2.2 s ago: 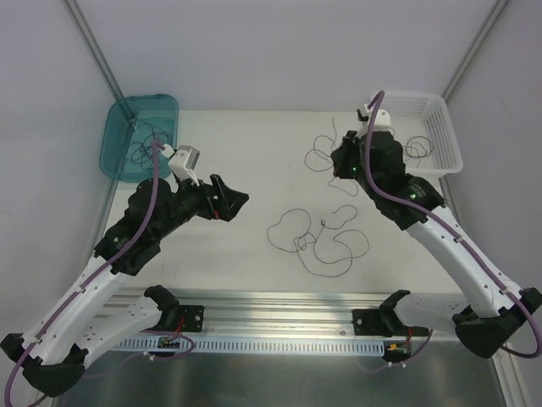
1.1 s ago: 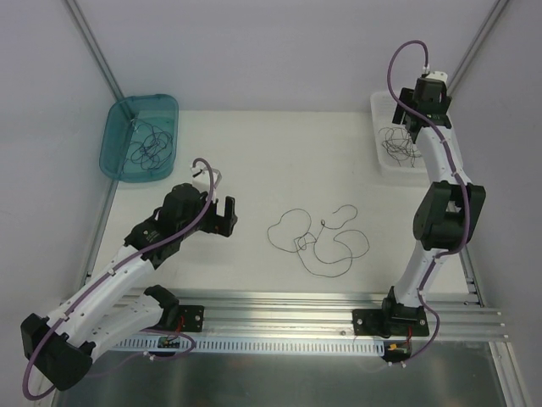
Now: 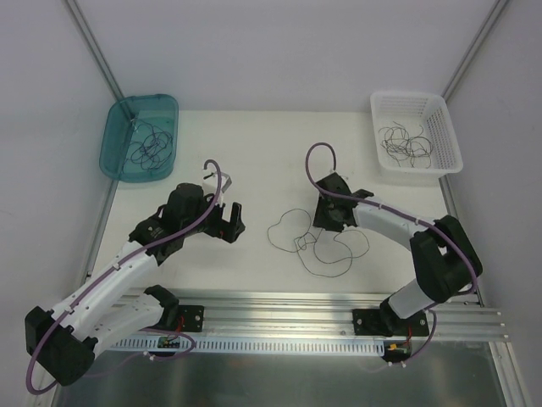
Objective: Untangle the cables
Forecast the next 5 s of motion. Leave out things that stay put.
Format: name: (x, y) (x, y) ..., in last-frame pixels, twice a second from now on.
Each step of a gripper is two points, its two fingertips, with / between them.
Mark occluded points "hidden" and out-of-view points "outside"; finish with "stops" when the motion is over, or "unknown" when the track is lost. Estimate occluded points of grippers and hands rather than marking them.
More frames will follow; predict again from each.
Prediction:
long knotted black cable: (318, 241) (319, 236) (320, 220) (318, 224) (318, 225) (304, 219) (281, 211) (266, 232) (253, 242) (250, 248) (249, 247)
robot's left gripper: (218, 214)/(244, 226) (219, 215)/(245, 227) (220, 218)/(246, 229) (246, 228)/(265, 230) (262, 236)/(273, 237) (241, 221)/(242, 221) (150, 179)/(151, 179) (171, 209)/(187, 208) (224, 216)/(245, 224) (253, 216)/(266, 222) (258, 218)/(267, 216)
robot's right gripper: (316, 225)/(326, 228) (322, 218)/(322, 218) (349, 154)/(349, 154) (343, 178)/(343, 178) (345, 187)/(345, 187) (369, 191)/(369, 191) (401, 195)/(401, 195) (355, 209)/(355, 209) (297, 229)/(297, 229) (277, 236)/(277, 236) (272, 230)/(272, 230)

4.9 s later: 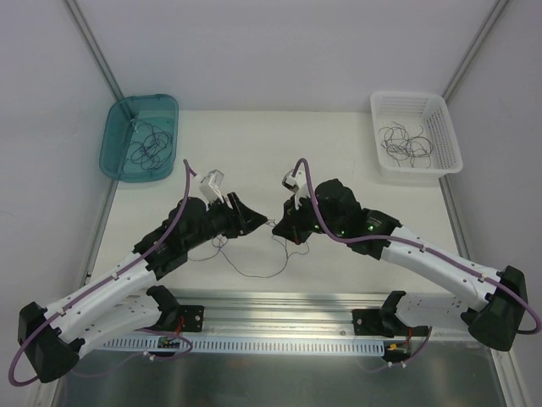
robot's left gripper: (257, 219)/(266, 217) (263, 219)/(267, 217) (265, 218)/(265, 217) (262, 220)/(262, 220) (266, 222)/(266, 222) (267, 221)/(268, 221) (268, 223)/(268, 223) (268, 223)/(268, 223) (265, 220)/(266, 219) (253, 224)/(254, 224) (260, 223)/(261, 222)
robot's right gripper: (273, 230)/(273, 230) (271, 231)/(271, 231) (276, 231)/(276, 231) (279, 235)/(282, 233) (273, 229)/(278, 223) (272, 233)/(275, 230) (270, 232)/(273, 228) (268, 231)/(269, 230) (273, 226)/(273, 226) (296, 220)/(297, 220) (267, 234)/(272, 225)

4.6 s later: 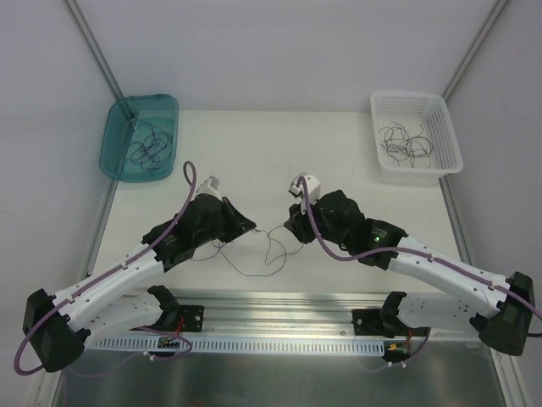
robot's left gripper: (254, 224)/(255, 224) (262, 222)/(263, 222) (264, 224)/(265, 223) (264, 223)/(265, 223) (266, 220)/(267, 219) (264, 222)/(264, 222) (267, 225)/(268, 224) (268, 225)/(269, 225) (269, 224)/(269, 223) (267, 223)/(268, 223) (254, 218)/(271, 230)
robot's right gripper: (285, 224)/(288, 221) (267, 234)/(272, 226) (267, 232)/(269, 228) (267, 230)/(267, 230) (275, 225)/(275, 225) (279, 222)/(280, 221) (271, 235)/(275, 226) (271, 237)/(274, 231) (273, 233)/(273, 233) (286, 222)/(286, 222) (281, 234)/(281, 234)

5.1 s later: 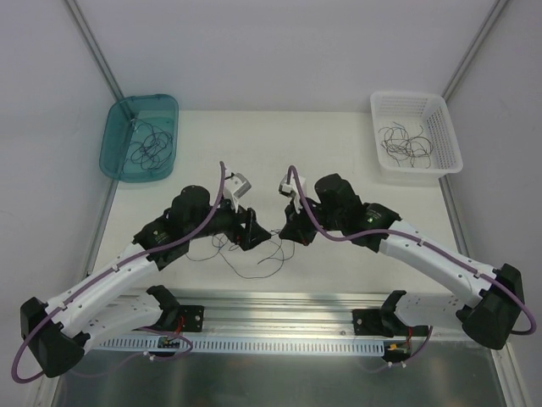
robot's left gripper: (256, 218)/(271, 234) (270, 221)/(275, 239) (278, 235)/(278, 236) (278, 232)/(278, 233) (281, 238)/(281, 239) (283, 240)/(283, 241) (284, 240)/(285, 241) (285, 240)/(285, 240) (274, 234)/(274, 235) (276, 231)/(276, 232) (280, 226)/(280, 227)
robot's right gripper: (280, 235)/(280, 235) (279, 239)/(279, 239) (279, 239)/(279, 239) (282, 233)/(282, 233) (287, 231)/(292, 223) (287, 241)/(289, 236) (287, 243)/(288, 239) (287, 240)/(287, 240) (297, 228)/(297, 228) (289, 227)/(292, 222) (281, 220)/(282, 218)

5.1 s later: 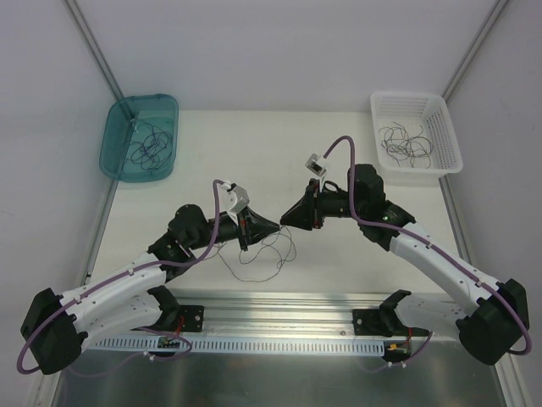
robot's left gripper: (279, 225)/(280, 226) (277, 223)/(277, 224) (277, 223)/(277, 224) (277, 222)/(277, 223) (272, 224)/(273, 224) (268, 222)/(269, 223) (271, 208)/(272, 209) (270, 204)/(271, 204) (271, 205)/(272, 205) (274, 210)/(275, 210) (273, 213)/(273, 213)
robot's right gripper: (280, 220)/(282, 217) (281, 220)/(283, 217) (281, 220)/(283, 217) (278, 221)/(279, 221) (282, 224)/(282, 224) (296, 223)/(297, 222) (276, 232)/(282, 228) (271, 222)/(276, 220) stops

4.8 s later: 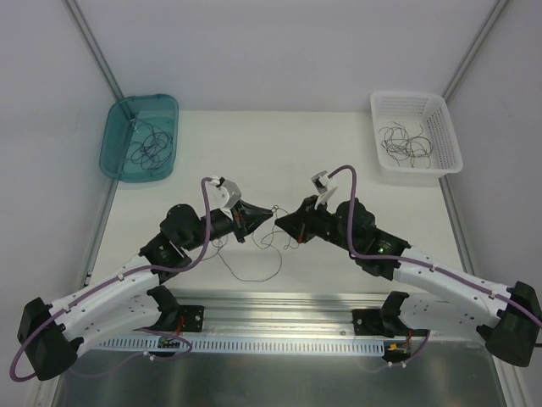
robot's left gripper: (272, 212)/(273, 212) (271, 217)/(271, 218) (270, 222)/(271, 223) (271, 226)/(271, 227) (271, 232)/(271, 232) (275, 238)/(275, 239) (276, 237)/(276, 238) (277, 237)/(277, 238) (268, 218)/(278, 243) (278, 213)/(292, 229) (288, 218)/(295, 225)
robot's right gripper: (276, 220)/(276, 220) (275, 220)/(275, 220) (272, 220)/(272, 220) (270, 223)/(270, 223) (288, 219)/(294, 215) (281, 224)/(285, 221) (277, 229)/(280, 227) (275, 232)/(276, 231) (289, 223)/(289, 223) (295, 220)/(295, 220) (294, 220)/(294, 220)

